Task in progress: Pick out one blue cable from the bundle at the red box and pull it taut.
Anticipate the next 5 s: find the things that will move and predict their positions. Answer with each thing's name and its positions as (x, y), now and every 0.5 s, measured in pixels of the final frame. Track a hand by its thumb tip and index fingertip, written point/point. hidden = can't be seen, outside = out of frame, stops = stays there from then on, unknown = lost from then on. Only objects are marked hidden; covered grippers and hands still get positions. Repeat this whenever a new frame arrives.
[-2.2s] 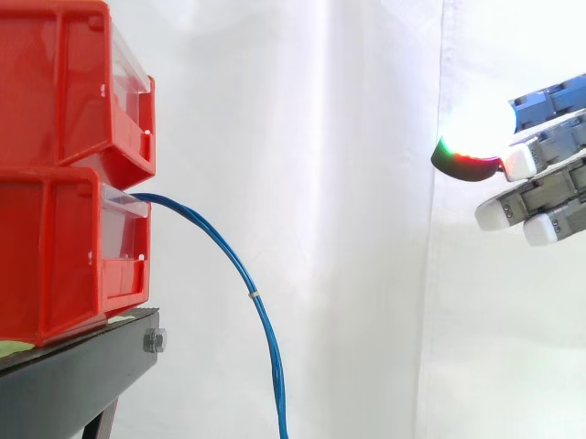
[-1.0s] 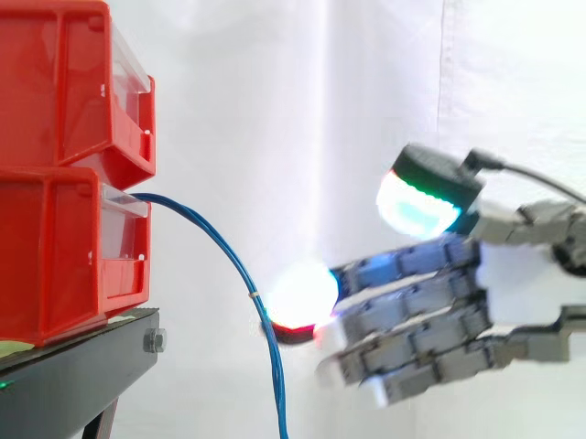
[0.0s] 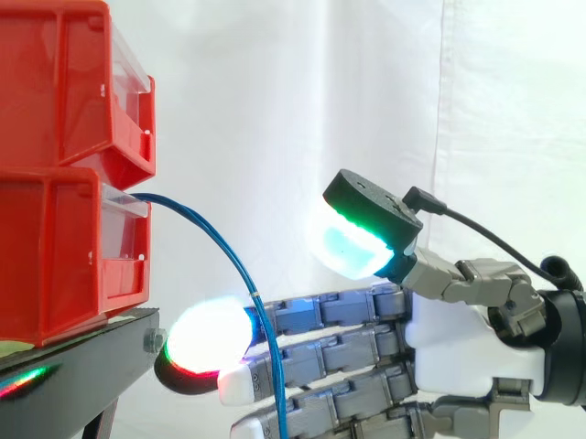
blue cable with white tag: (249, 282) (249, 282) (250, 281) (253, 280) (257, 279) (263, 277) (280, 271) (298, 265) (306, 259) (315, 252) (315, 244)
plain blue cable: (248, 279) (248, 279) (249, 279) (253, 277) (256, 276) (263, 274) (280, 268) (297, 262) (305, 256) (313, 249) (312, 241)
plain blue cable: (246, 281) (246, 281) (247, 281) (250, 280) (254, 279) (260, 277) (277, 272) (295, 266) (303, 259) (311, 251) (310, 242)
five-fingered robot hand: (326, 233)/(190, 348) (324, 249)/(200, 360) (322, 261)/(207, 367) (318, 256)/(209, 351) (314, 250)/(212, 336) (311, 245)/(219, 322) (313, 245)/(248, 316) (316, 244)/(277, 311) (316, 234)/(283, 296) (317, 224)/(290, 280) (311, 198)/(286, 267)

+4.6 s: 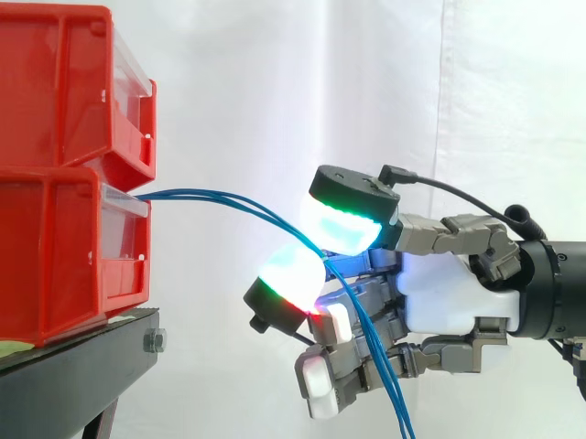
blue cable with white tag: (317, 251) (314, 243) (315, 237) (320, 237) (321, 238) (326, 235) (324, 234) (322, 236) (325, 238) (330, 236) (333, 230)
plain blue cable: (315, 248) (311, 239) (311, 233) (314, 233) (314, 233) (318, 229) (317, 229) (316, 232) (318, 234) (321, 230) (325, 224)
plain blue cable: (313, 250) (309, 241) (309, 234) (312, 234) (313, 235) (315, 232) (315, 232) (315, 234) (317, 235) (320, 232) (322, 225)
five-fingered robot hand: (317, 222)/(291, 277) (310, 191)/(285, 265) (303, 182)/(279, 251) (299, 198)/(277, 243) (302, 201)/(281, 246) (311, 202)/(289, 243) (324, 197)/(289, 245) (316, 195)/(286, 249) (303, 198)/(287, 249) (307, 198)/(291, 245) (315, 193)/(295, 238)

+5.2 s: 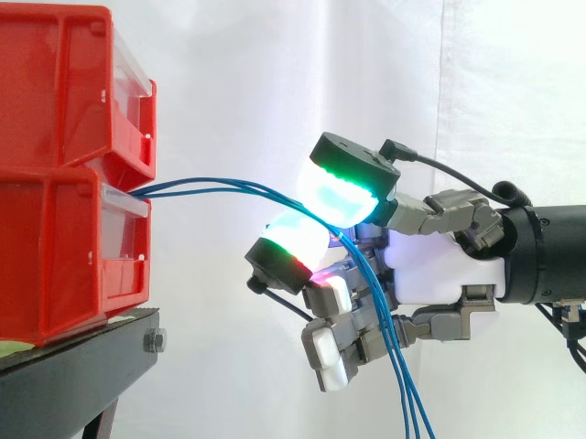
blue cable with white tag: (331, 228) (331, 228) (333, 230) (324, 232) (320, 234) (325, 235) (329, 236) (328, 235) (327, 234) (321, 237) (317, 240)
plain blue cable: (326, 223) (326, 224) (321, 222) (313, 227) (304, 234) (292, 244) (280, 254) (277, 257) (277, 257) (275, 259) (273, 261)
plain blue cable: (321, 224) (323, 225) (320, 224) (310, 230) (299, 238) (283, 251) (267, 264) (263, 267) stops
five-fingered robot hand: (319, 194)/(297, 237) (320, 193)/(298, 237) (306, 186)/(296, 238) (305, 171)/(291, 245) (310, 170)/(289, 248) (323, 191)/(291, 244) (337, 212)/(294, 240) (311, 189)/(290, 240) (300, 187)/(288, 241) (300, 183)/(283, 245) (299, 182)/(279, 249)

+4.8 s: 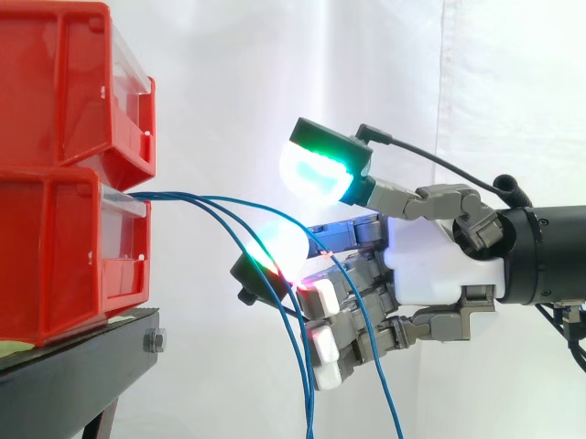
blue cable with white tag: (315, 240) (318, 241) (320, 241) (320, 245) (337, 238) (380, 208) (391, 209) (383, 198) (375, 187) (374, 181) (373, 175)
plain blue cable: (273, 261) (273, 261) (273, 261) (275, 261) (279, 259) (285, 252) stops
plain blue cable: (260, 271) (260, 271) (260, 271) (261, 271) (265, 269) (272, 263) (277, 261) stops
five-fingered robot hand: (299, 173)/(278, 249) (299, 191)/(279, 248) (299, 203)/(279, 247) (302, 212)/(285, 252) (321, 212)/(307, 250) (352, 177)/(340, 216) (369, 183)/(359, 223) (366, 172)/(354, 213) (364, 161)/(351, 205) (365, 156)/(352, 199) (366, 152)/(354, 195)

